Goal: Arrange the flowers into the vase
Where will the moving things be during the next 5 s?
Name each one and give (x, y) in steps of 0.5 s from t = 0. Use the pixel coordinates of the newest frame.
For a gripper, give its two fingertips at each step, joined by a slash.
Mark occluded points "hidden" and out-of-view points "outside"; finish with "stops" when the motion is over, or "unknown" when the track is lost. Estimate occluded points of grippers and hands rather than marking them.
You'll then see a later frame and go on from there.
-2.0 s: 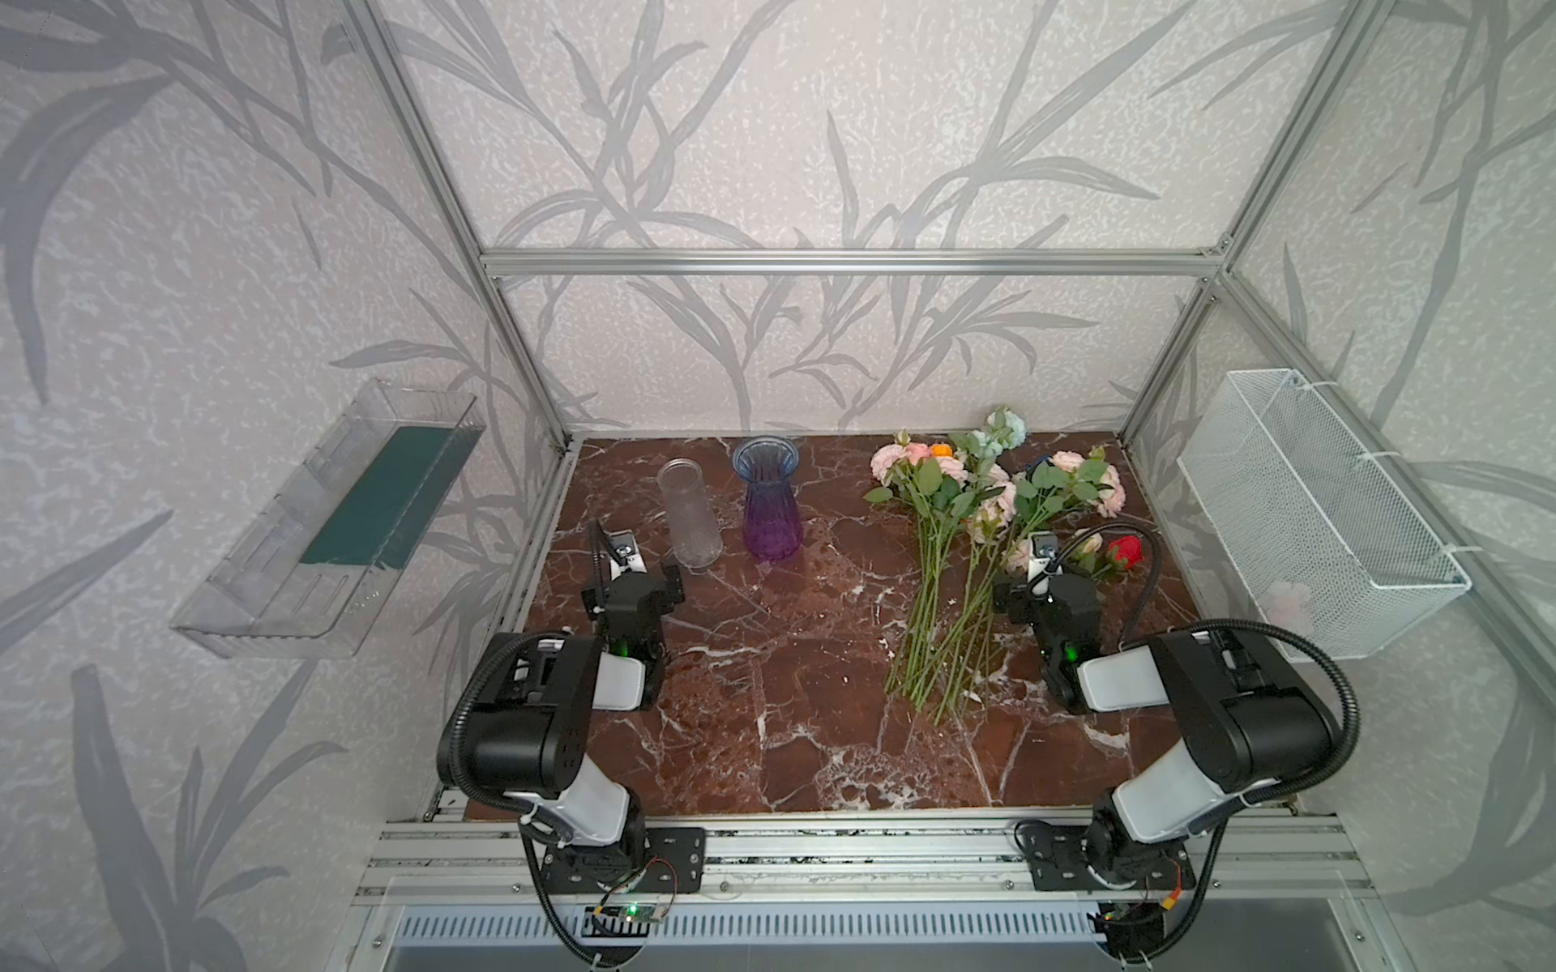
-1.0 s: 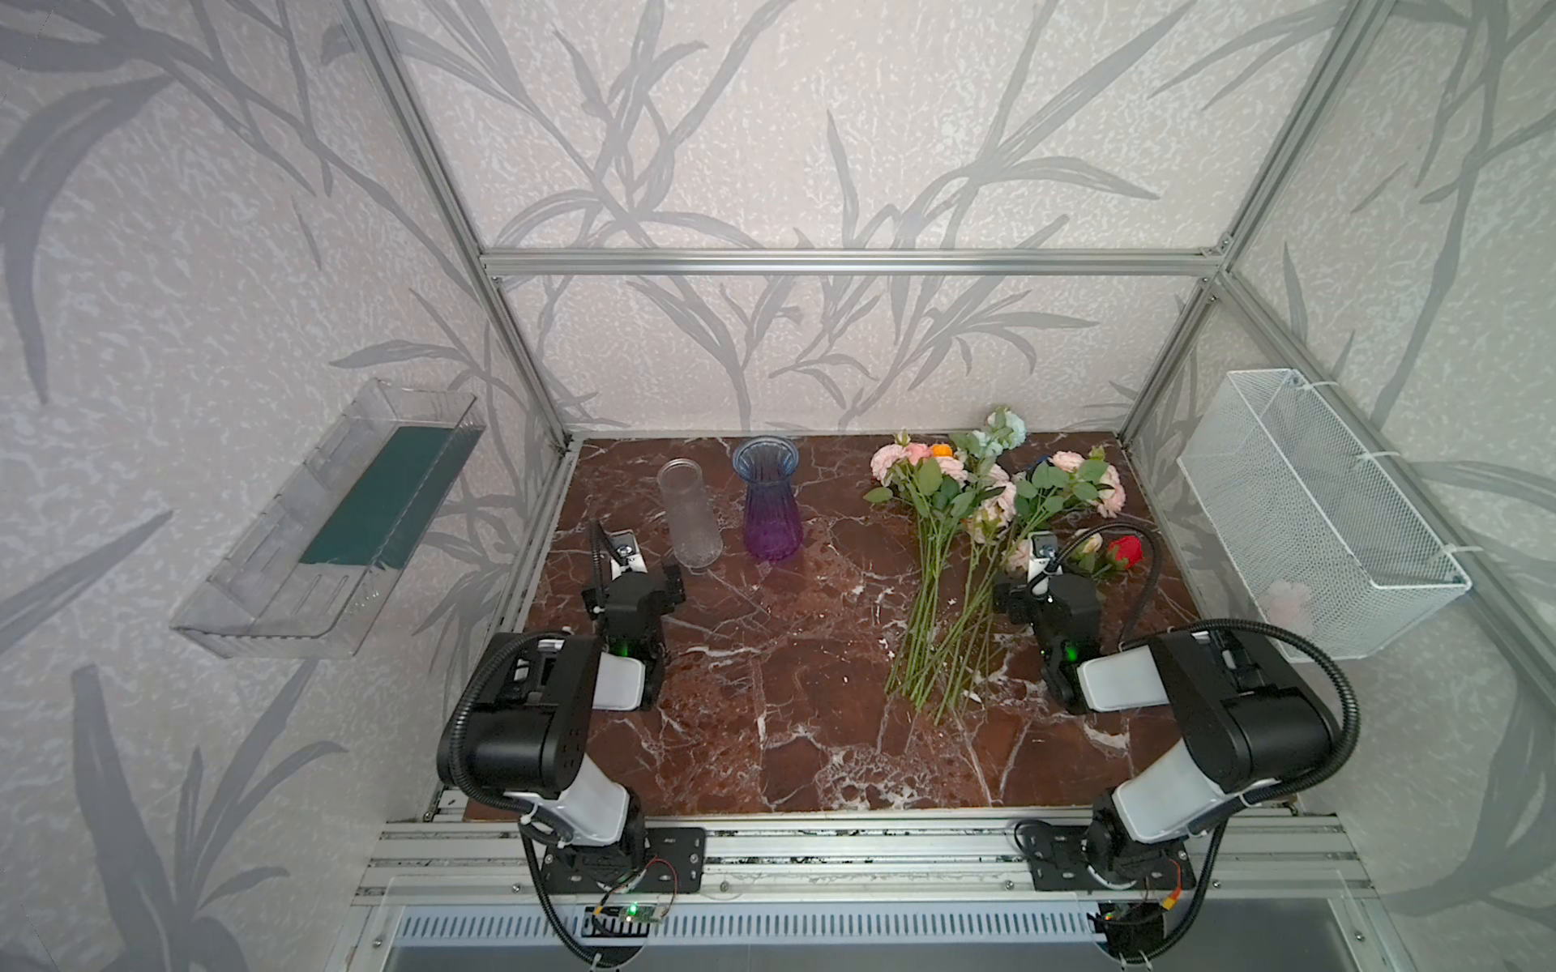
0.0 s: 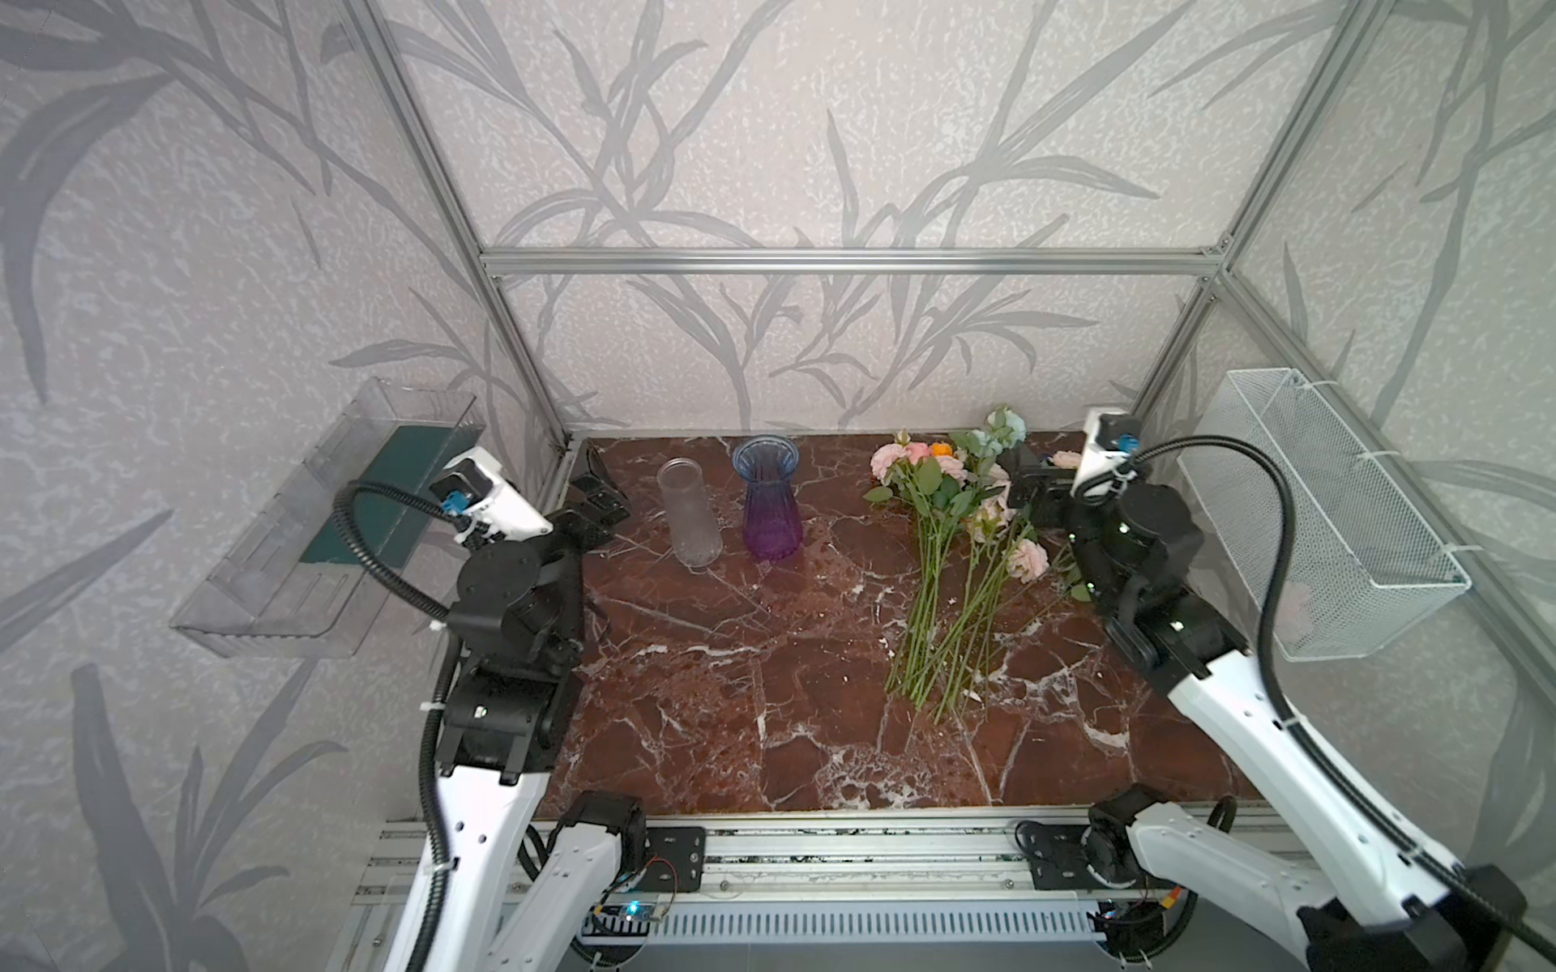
purple and blue glass vase: (768, 501) (768, 501) (768, 501) (768, 501) (768, 501) (769, 501) (773, 503) (788, 518) (822, 553) (834, 571) (839, 578)
robot's left gripper: (517, 481)/(588, 446) (594, 439)/(652, 407) (636, 482)/(686, 455) (638, 483)/(687, 455) (633, 480)/(681, 451) (626, 480)/(673, 450) (621, 480)/(667, 448) (623, 479)/(666, 447) (656, 470)/(691, 444) (709, 473)/(743, 454) (718, 473)/(753, 455)
robot's right gripper: (1019, 444)/(1093, 445) (932, 467)/(958, 473) (822, 460)/(849, 466) (784, 452)/(809, 459) (779, 454)/(800, 461) (783, 455)/(793, 458) (791, 456)/(795, 457) (802, 468)/(806, 469) (847, 519)/(851, 519) (859, 533)/(863, 534) (849, 523)/(868, 524)

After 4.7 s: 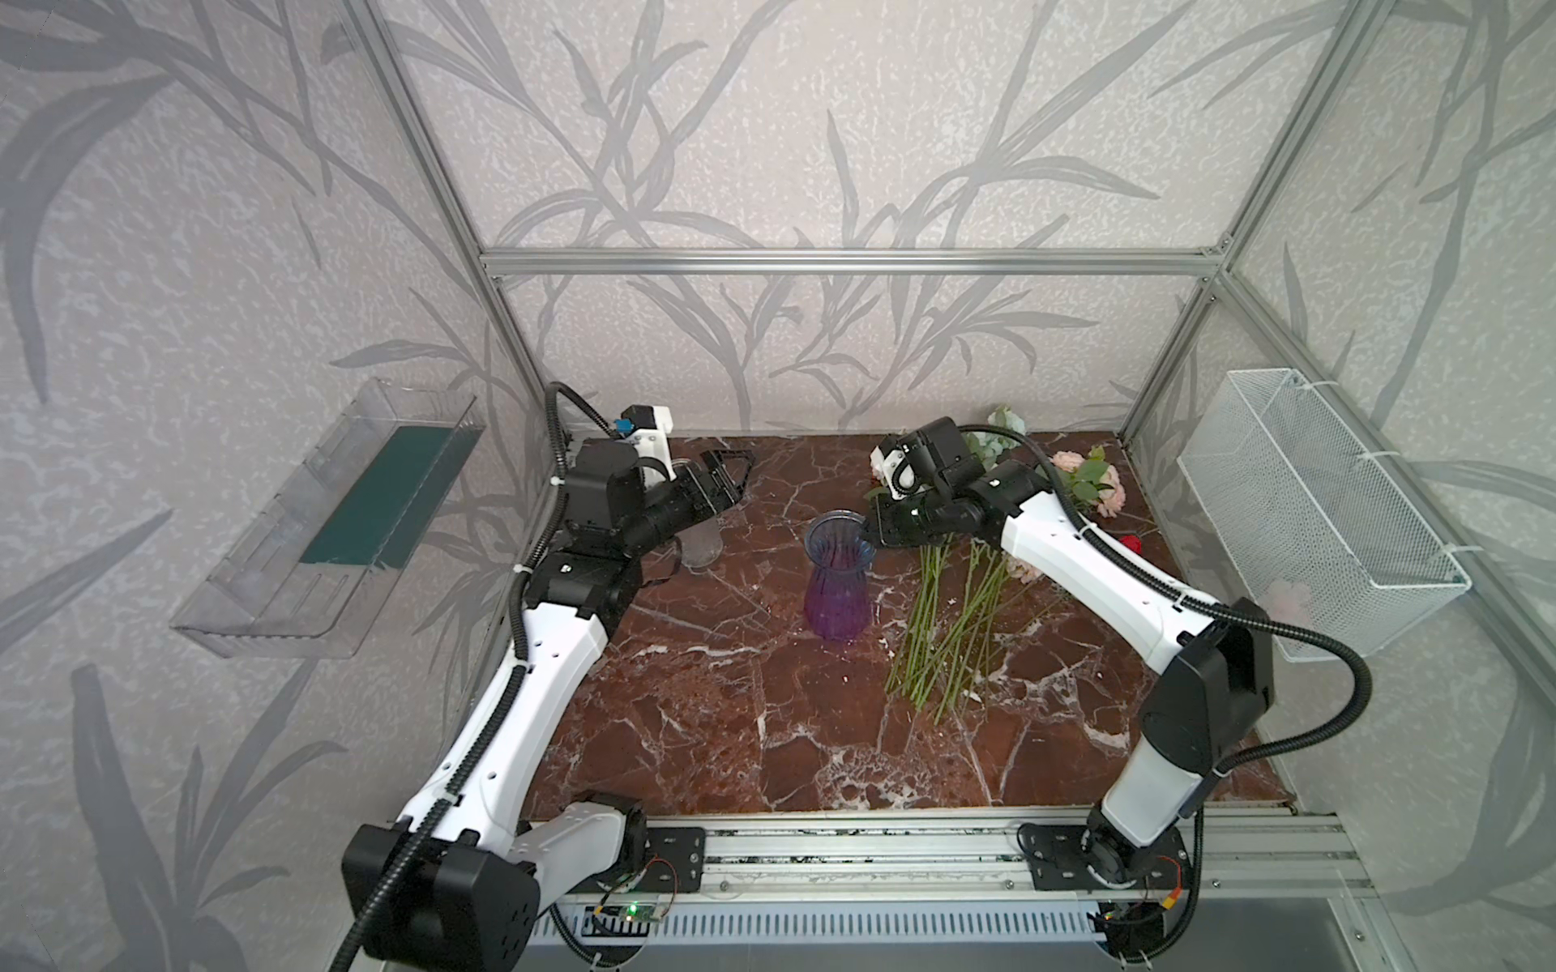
leafy pink peony stem: (1031, 539) (1031, 539) (1031, 539) (1031, 539) (1031, 530) (1029, 476) (1016, 396) (989, 337) (963, 278) (917, 327) (885, 384)
robot's left gripper: (716, 473)/(751, 455) (726, 474)/(760, 458) (839, 523)/(872, 526) (857, 548)/(893, 558) (854, 548)/(891, 557) (853, 548)/(891, 557) (825, 529)/(868, 543) (693, 505)/(747, 490) (699, 506)/(749, 489) (714, 510)/(761, 493) (722, 513)/(768, 496)
robot's right gripper: (858, 532)/(863, 533) (861, 503)/(881, 503) (1006, 540)/(1019, 545) (994, 561)/(1005, 570) (992, 566)/(993, 567) (993, 518)/(994, 519) (979, 448)/(980, 449) (974, 364)/(975, 364) (903, 361)/(905, 361) (859, 468)/(860, 468) (850, 489)/(851, 488)

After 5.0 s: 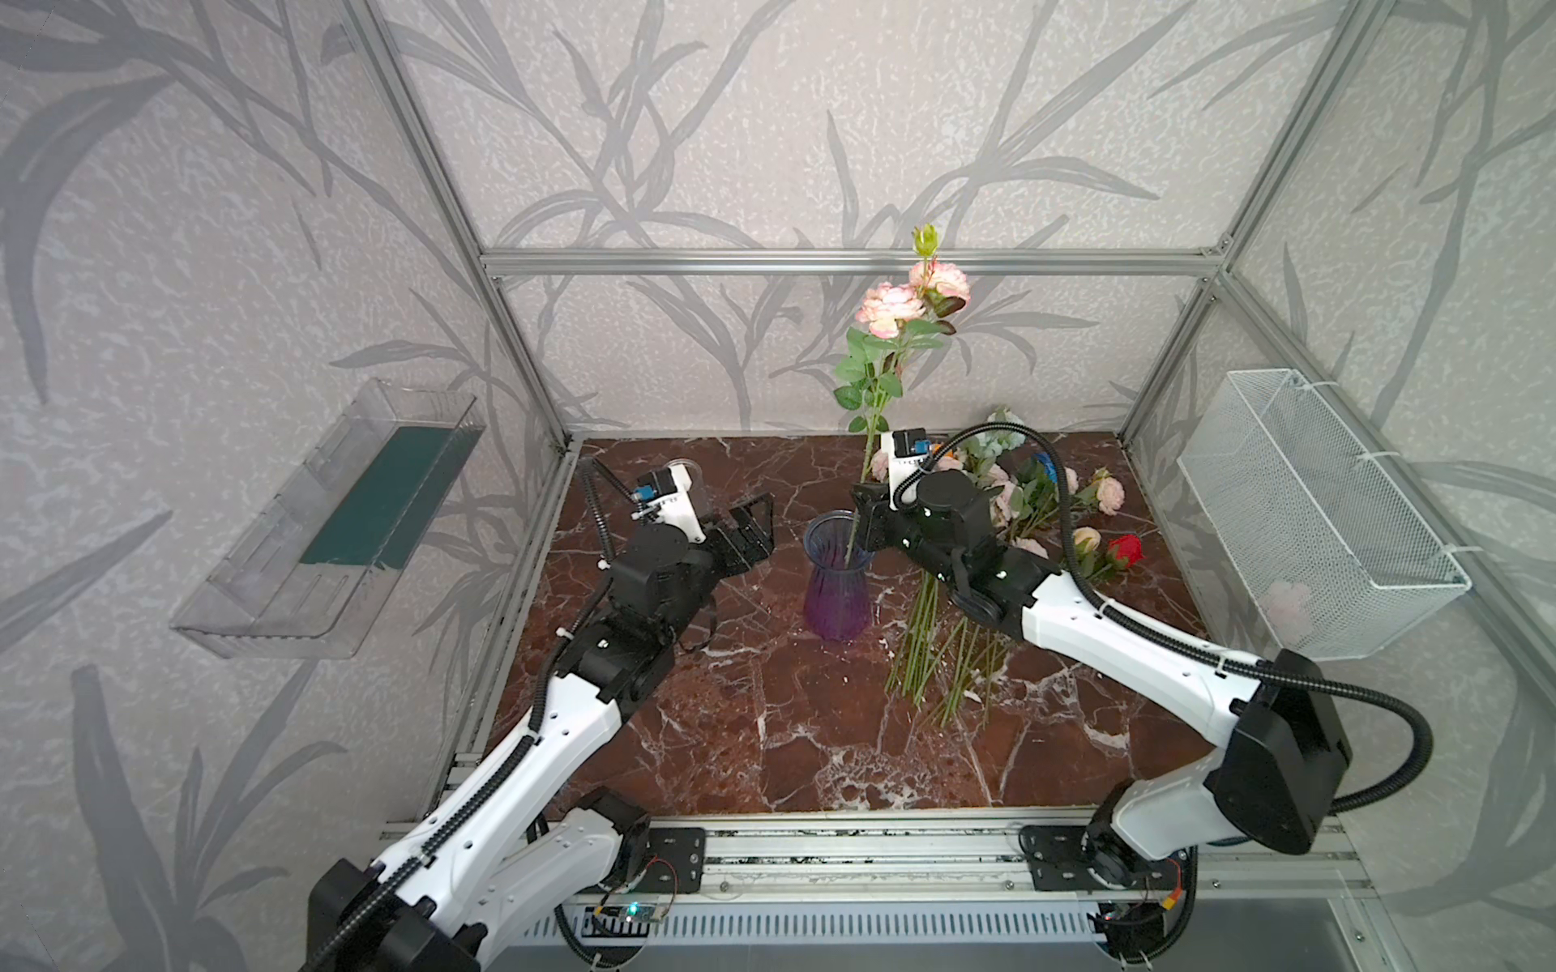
blue rose: (1004, 559) (1004, 559) (1004, 559) (1004, 559) (1004, 559) (1004, 559) (1004, 559) (1004, 559) (1012, 545) (1040, 469) (1013, 355)
robot's left gripper: (722, 513)/(768, 496) (726, 515)/(772, 498) (728, 516)/(773, 499) (730, 517)/(775, 500) (735, 512)/(778, 498) (866, 547)/(899, 558) (890, 575)/(923, 593) (891, 576)/(925, 595) (889, 577)/(923, 596) (874, 560)/(912, 581) (740, 529)/(795, 532)
robot's right gripper: (850, 489)/(851, 488) (845, 505)/(851, 504) (844, 513)/(856, 511) (847, 510)/(863, 507) (900, 512)/(919, 508) (996, 537)/(1004, 540) (995, 586)/(1001, 589) (998, 590)/(1005, 593) (1002, 581)/(1003, 581) (1019, 521)/(1020, 522) (967, 452)/(968, 452)

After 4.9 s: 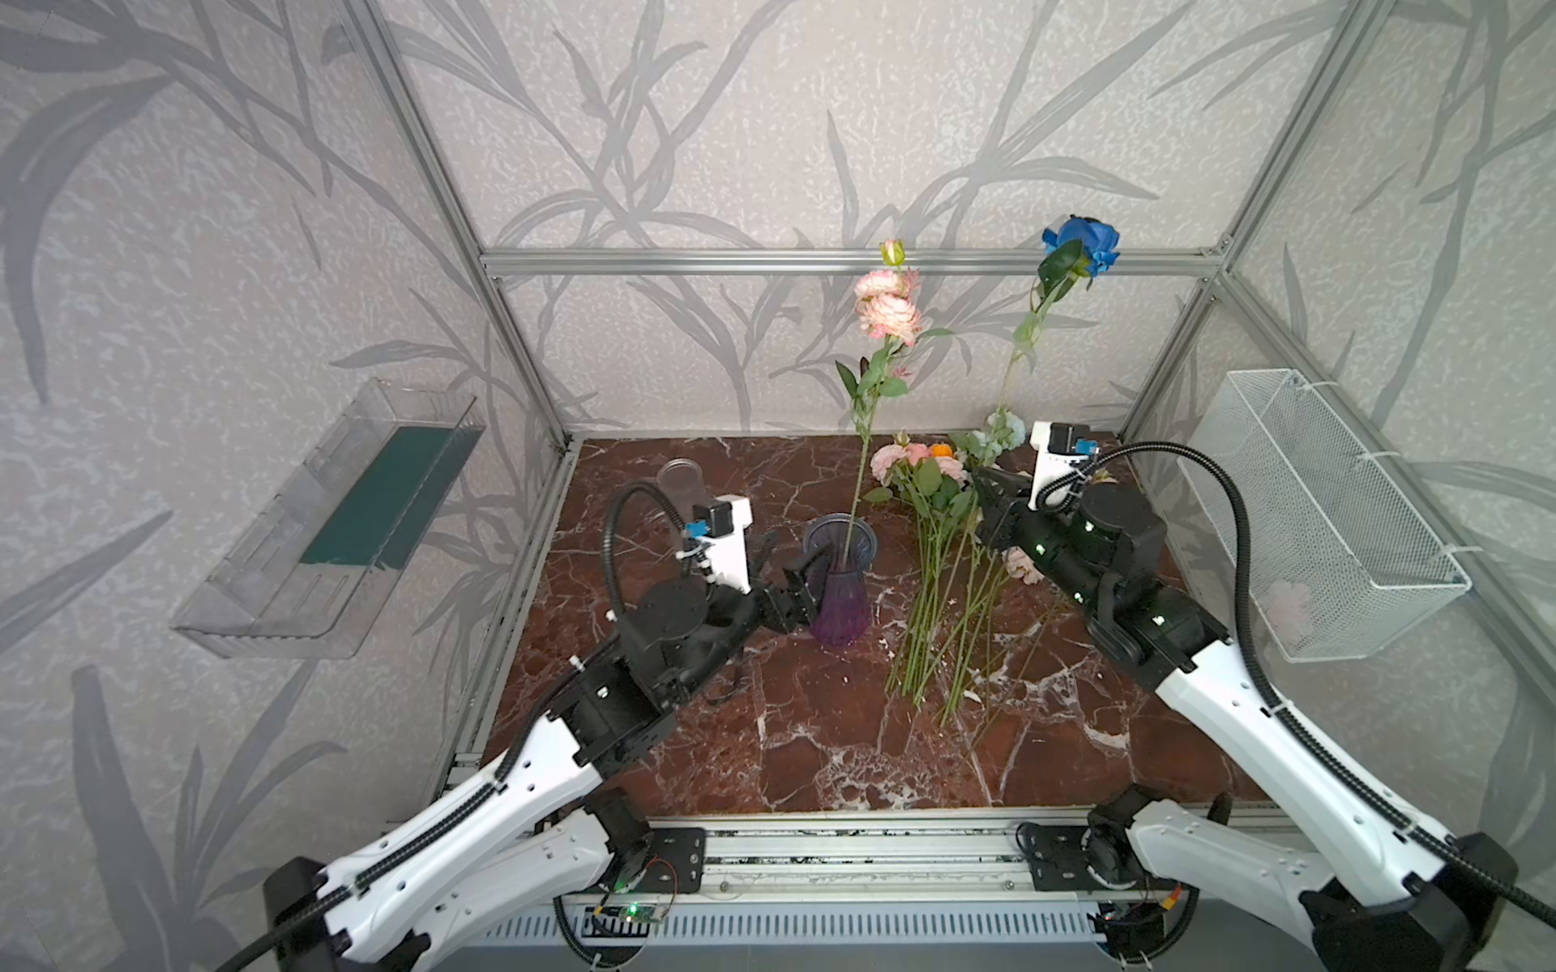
blue rose: (1016, 389) (951, 295) (854, 339) (845, 413) (872, 459) (892, 447) (902, 462) (888, 459) stops
robot's left gripper: (780, 532)/(831, 545) (684, 525)/(740, 510) (687, 525)/(743, 510) (693, 526)/(748, 512) (699, 527)/(754, 513) (704, 528)/(759, 515) (709, 529)/(763, 517) (714, 530)/(767, 518) (784, 527)/(827, 532) (884, 576)/(918, 604) (888, 584)/(922, 613)
robot's right gripper: (976, 469)/(977, 469) (894, 395)/(895, 395) (838, 431)/(839, 431) (833, 499)/(834, 498) (833, 518)/(841, 513) (835, 510)/(860, 500) (837, 518)/(869, 506) (834, 549)/(866, 533) (982, 542)/(995, 541) (1002, 594)/(1011, 598) (988, 594)/(994, 597)

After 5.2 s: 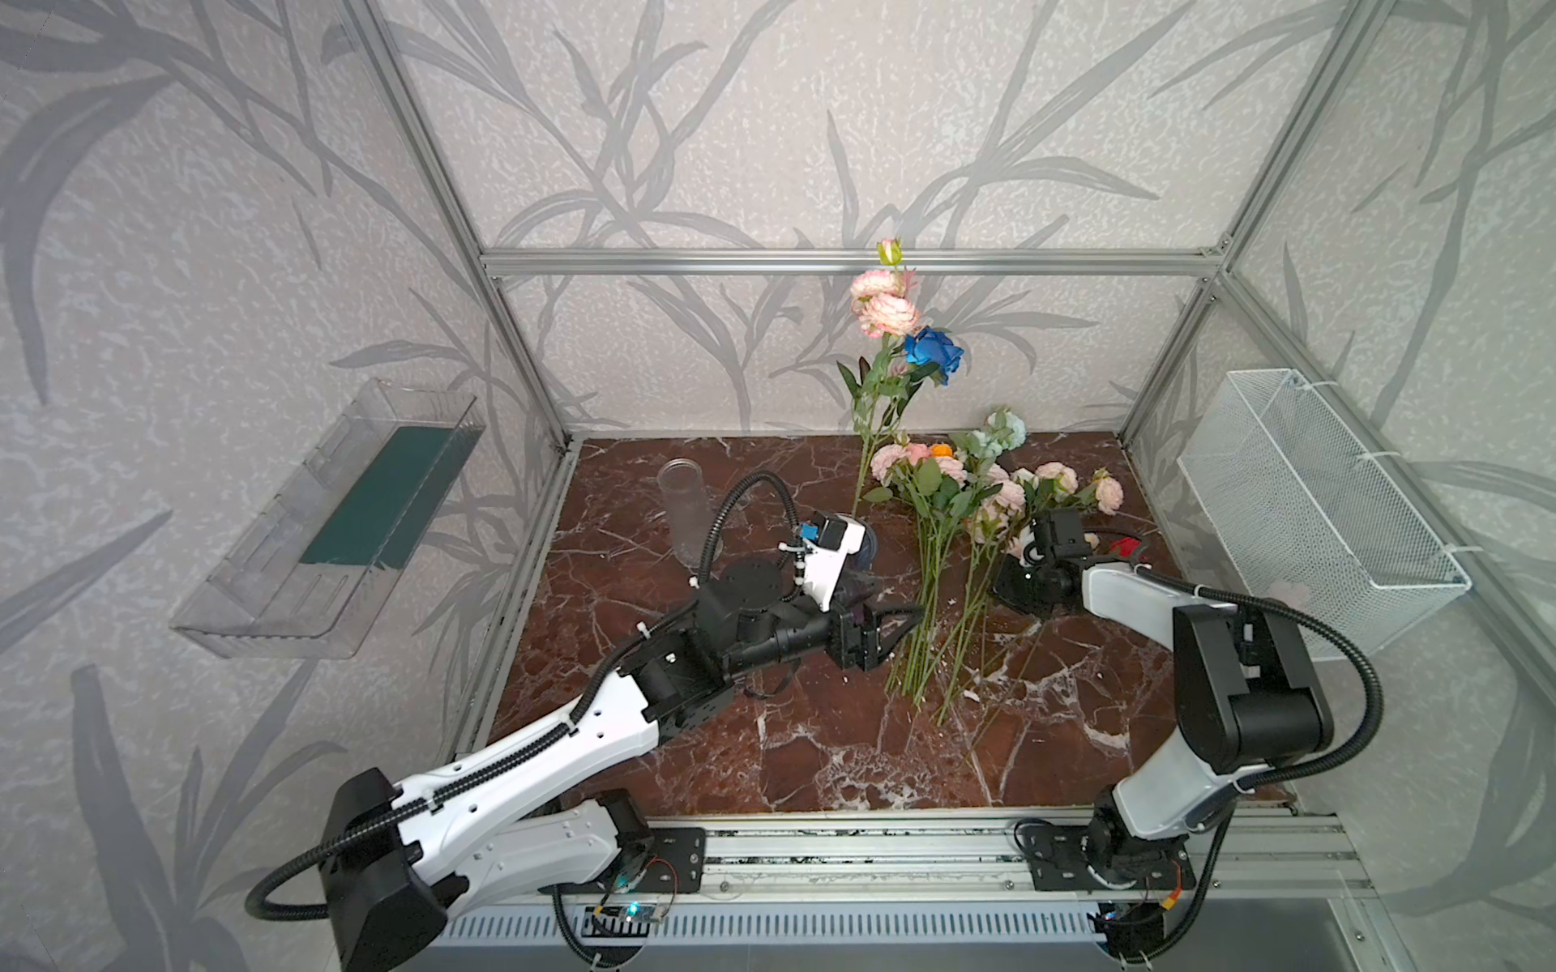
white rose: (982, 583) (985, 578) (994, 555) (994, 506) (986, 435) (962, 396) (904, 434) (846, 471) (858, 475) stops
robot's left gripper: (887, 584)/(922, 613) (887, 583)/(923, 613) (887, 583)/(923, 613) (883, 581)/(920, 611) (791, 540)/(845, 562) (685, 526)/(746, 516) (682, 525)/(741, 513) (690, 525)/(748, 513) (691, 526)/(749, 514) (726, 526)/(780, 524) (876, 567)/(917, 590)
robot's right gripper: (986, 589)/(991, 592) (986, 585)/(990, 587) (996, 559)/(997, 559) (975, 551)/(976, 551) (975, 512)/(976, 512) (898, 423)/(898, 422) (837, 445)/(838, 444) (835, 498)/(842, 494) (833, 505)/(844, 499) (875, 520)/(888, 511) (1019, 546)/(1027, 549)

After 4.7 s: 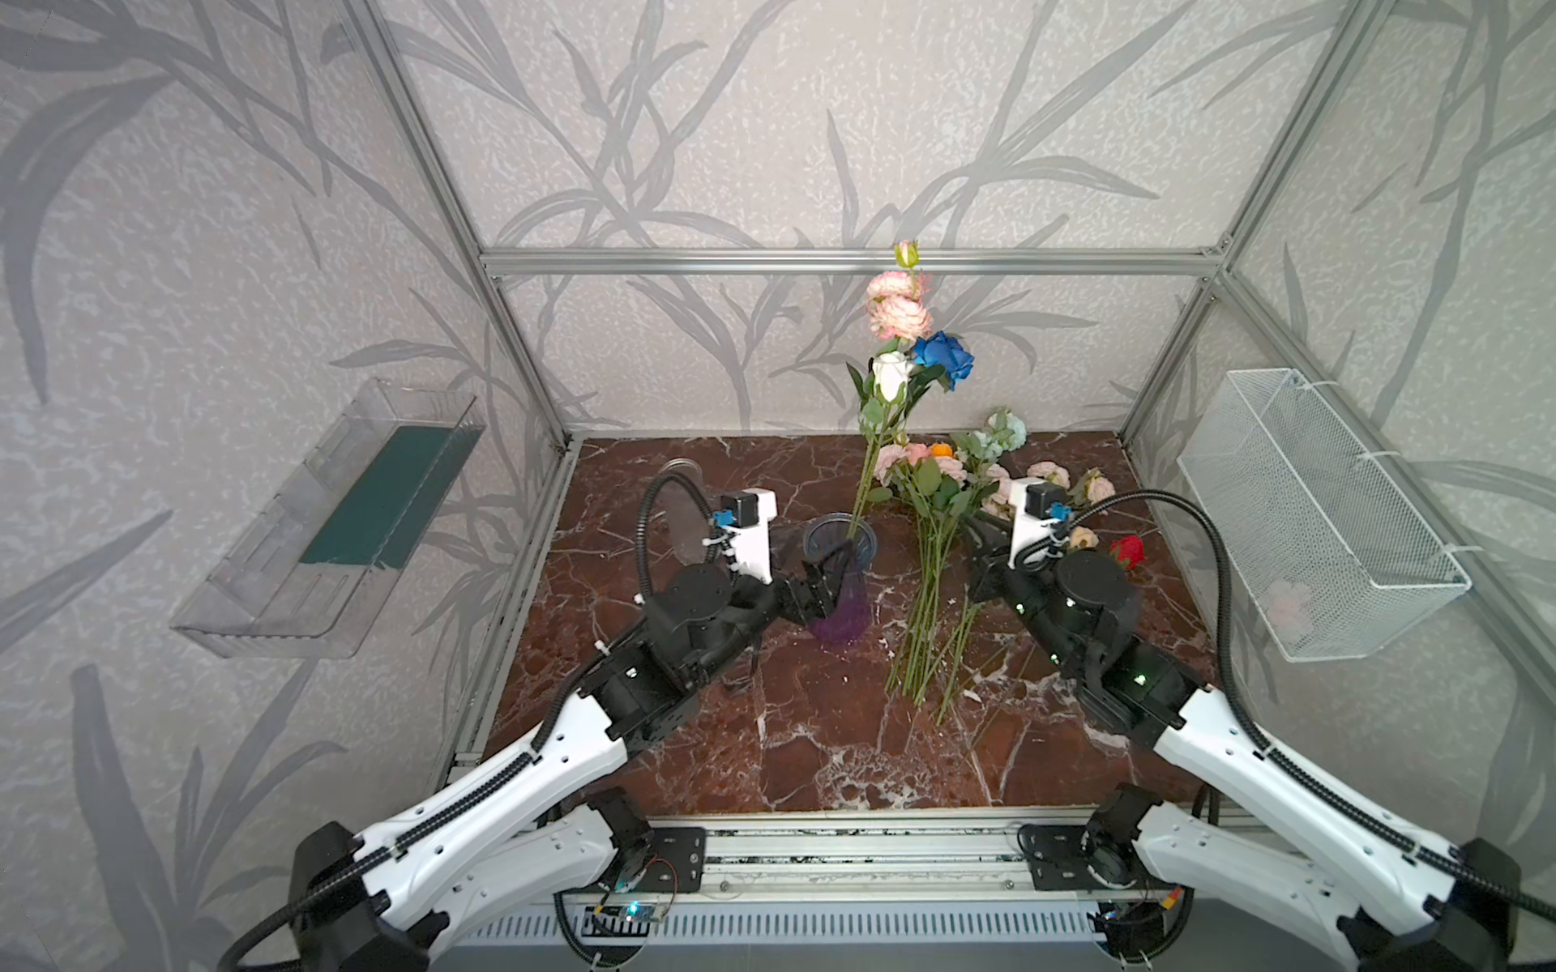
pink peony stem with bud: (1021, 559) (1021, 559) (1021, 559) (1020, 559) (1035, 528) (1025, 518) (1003, 543) (997, 556) (997, 556) (1016, 535) (1032, 459)
robot's left gripper: (805, 531)/(851, 545) (886, 583)/(925, 608) (888, 591)/(928, 616) (888, 591)/(928, 616) (887, 590)/(927, 614) (886, 589)/(926, 614) (887, 589)/(927, 615) (888, 592)/(928, 618) (888, 592)/(928, 618) (887, 592)/(928, 618) (873, 576)/(916, 605)
robot's right gripper: (961, 517)/(972, 515) (1001, 583)/(1008, 586) (978, 575)/(986, 581) (975, 581)/(984, 587) (992, 557)/(993, 557) (992, 558)/(993, 559) (977, 565)/(991, 570) (974, 614)/(986, 619) (967, 650)/(972, 652) (984, 633)/(986, 633) (1003, 584)/(1005, 585)

